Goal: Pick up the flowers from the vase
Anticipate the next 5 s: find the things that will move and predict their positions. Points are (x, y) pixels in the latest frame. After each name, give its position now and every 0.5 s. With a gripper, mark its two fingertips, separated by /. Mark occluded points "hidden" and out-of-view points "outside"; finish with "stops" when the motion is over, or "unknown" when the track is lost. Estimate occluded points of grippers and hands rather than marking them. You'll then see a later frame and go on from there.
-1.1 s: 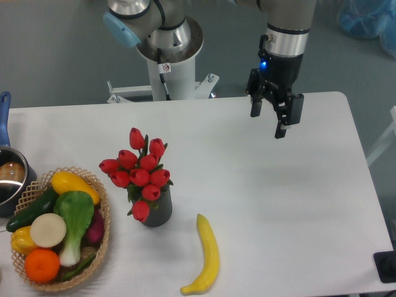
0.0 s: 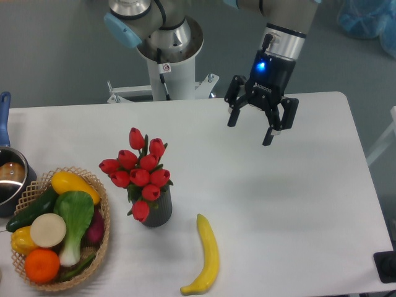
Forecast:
gripper: (264, 144)/(232, 127) (256, 151)/(217, 132) (234, 164)/(197, 142) (237, 165)/(201, 144) (213, 170)/(183, 147) (202, 176)/(173, 149) (197, 180)/(169, 153) (172, 184)/(147, 155) (164, 190)/(141, 161) (156, 202)/(136, 171) (148, 206)/(129, 175)

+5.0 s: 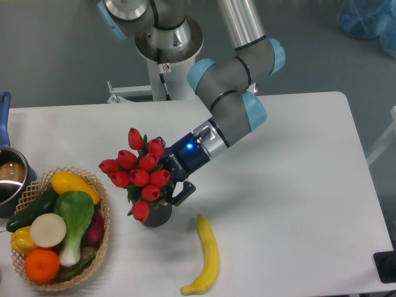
red tulip bouquet: (141, 177) (140, 178) (139, 178) (137, 178) (139, 173) (141, 168) (143, 158) (143, 141) (142, 124) (144, 108) (154, 95)
gripper: (148, 206)/(129, 175) (147, 206)/(128, 175) (139, 202)/(126, 179) (136, 198)/(127, 182) (133, 195)/(126, 182) (135, 192)/(127, 179) (137, 182)/(129, 170) (131, 168)/(122, 155) (127, 157)/(118, 143) (130, 139)/(119, 124) (138, 125)/(127, 111)

